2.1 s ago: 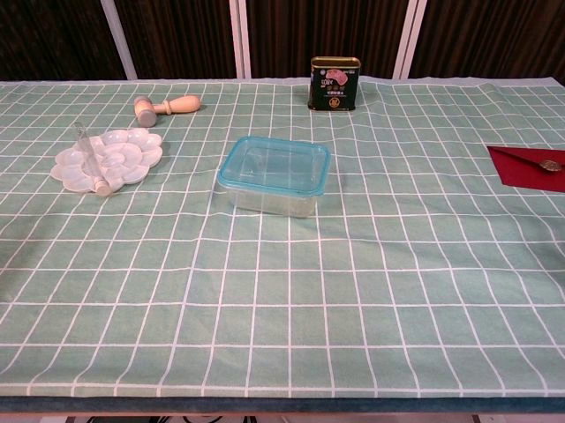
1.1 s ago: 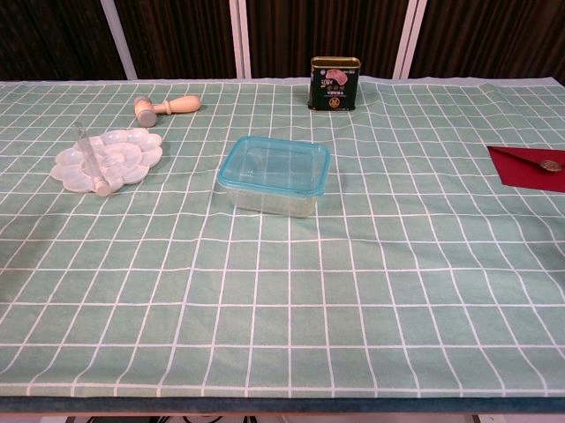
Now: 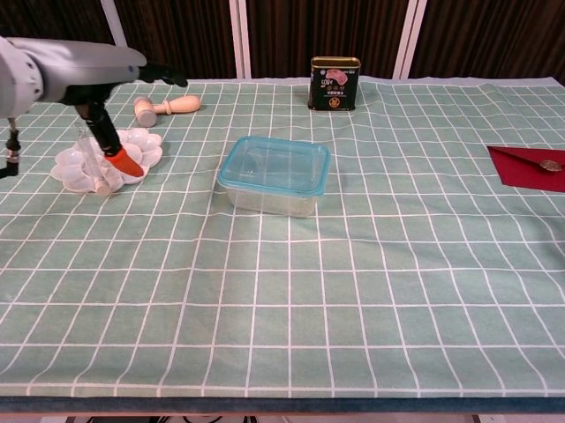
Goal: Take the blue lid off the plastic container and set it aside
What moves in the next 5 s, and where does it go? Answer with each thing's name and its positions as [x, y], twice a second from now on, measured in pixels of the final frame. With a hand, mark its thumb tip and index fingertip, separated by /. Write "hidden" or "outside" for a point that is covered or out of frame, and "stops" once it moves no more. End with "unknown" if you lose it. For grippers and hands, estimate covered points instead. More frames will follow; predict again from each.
blue plastic lid: [275, 166] [275, 166] [276, 166] [287, 171] [312, 185] [326, 201] [329, 206] [335, 214] stops
clear plastic container: [275, 179] [275, 179] [276, 179] [286, 184] [311, 198] [324, 215] [328, 220] [334, 228] [337, 232] stops
left robot hand: [141, 174]/[185, 85] [206, 191]/[244, 115] [243, 204]/[276, 134] [272, 217]/[305, 150] [290, 229]/[338, 162] [298, 246]/[357, 180] [302, 251]/[362, 185] [307, 258]/[368, 192] [310, 263]/[372, 195] stops
right robot hand: outside outside outside outside outside [542, 263]/[517, 138] [423, 275]/[413, 155] [375, 275]/[377, 161] [362, 266]/[370, 157] [359, 255]/[371, 145] [362, 245]/[377, 132]

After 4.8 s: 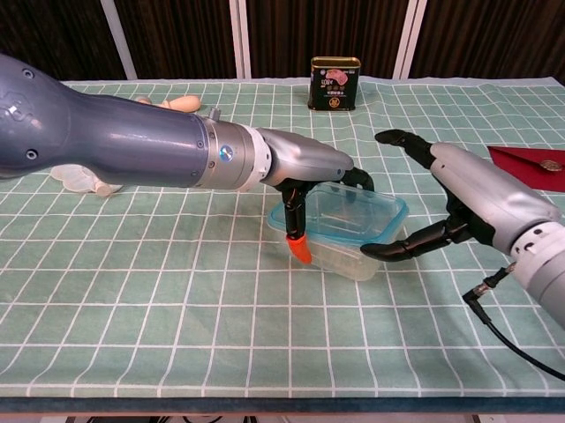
blue plastic lid: [338, 214] [339, 213] [336, 218] [336, 215] [340, 212] [348, 199] [355, 189] [361, 177] [403, 179] [427, 154] [455, 168]
clear plastic container: [337, 232] [338, 234] [335, 235] [335, 235] [338, 240] [342, 238] [345, 238] [349, 234] [333, 246] [329, 250] [329, 250]
left robot hand: [309, 263]/[371, 195] [310, 263]/[372, 196] [309, 267]/[368, 197] [308, 268]/[369, 198] [309, 271]/[378, 197] [308, 264]/[377, 190] [308, 254]/[377, 178] [306, 231]/[375, 149] [290, 208]/[359, 125] [263, 185]/[331, 97] [200, 166]/[266, 67]
right robot hand: [361, 249]/[375, 137] [362, 244]/[378, 128] [363, 254]/[376, 134] [363, 243]/[380, 123] [369, 232]/[388, 111] [376, 216]/[387, 164] [381, 199]/[387, 190] [372, 173]/[381, 167] [394, 134]/[402, 132] [432, 124]/[436, 119] [492, 127]/[512, 96]

